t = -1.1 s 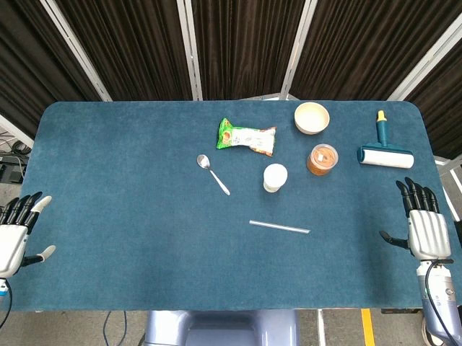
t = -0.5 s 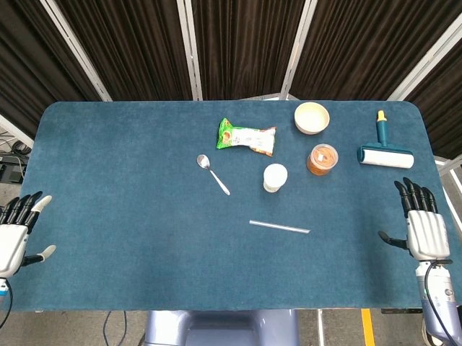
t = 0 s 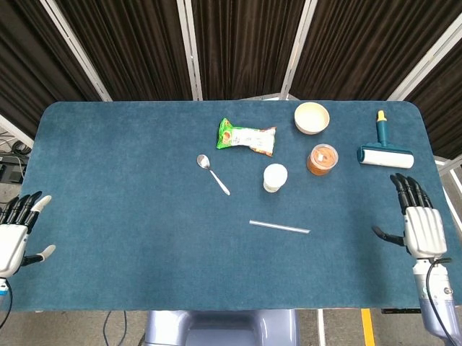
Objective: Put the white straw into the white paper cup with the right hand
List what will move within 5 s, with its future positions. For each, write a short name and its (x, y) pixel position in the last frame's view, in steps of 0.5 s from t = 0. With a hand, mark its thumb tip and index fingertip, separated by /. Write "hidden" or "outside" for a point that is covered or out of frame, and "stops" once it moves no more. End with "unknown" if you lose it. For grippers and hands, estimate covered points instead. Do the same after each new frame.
white straw: (279, 226) (279, 226) (279, 226) (279, 226) (279, 226) (279, 226) (279, 227) (279, 227) (279, 229) (279, 225) (285, 188)
right robot hand: (373, 228)/(391, 176) (326, 227)/(331, 196) (280, 234)/(281, 213) (269, 234)/(271, 215) (263, 233)/(265, 219) (262, 232)/(264, 220) (264, 230)/(266, 221) (267, 228)/(269, 222) (268, 228)/(270, 222) (268, 223)/(270, 217) (280, 183)/(286, 178)

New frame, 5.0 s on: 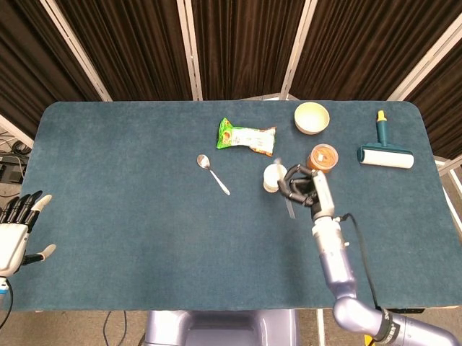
white straw: (285, 188) (292, 151) (291, 145) (295, 146) (292, 150) (287, 153) (280, 160) (284, 163) stops
right robot hand: (280, 183)/(286, 178) (293, 141)/(300, 141) (291, 136)/(299, 135) (296, 136)/(303, 136) (293, 141)/(300, 141) (287, 144)/(294, 145) (282, 148)/(289, 149) (288, 148)/(295, 149) (330, 146)/(339, 140) (350, 187)/(360, 156) (366, 234)/(381, 181)

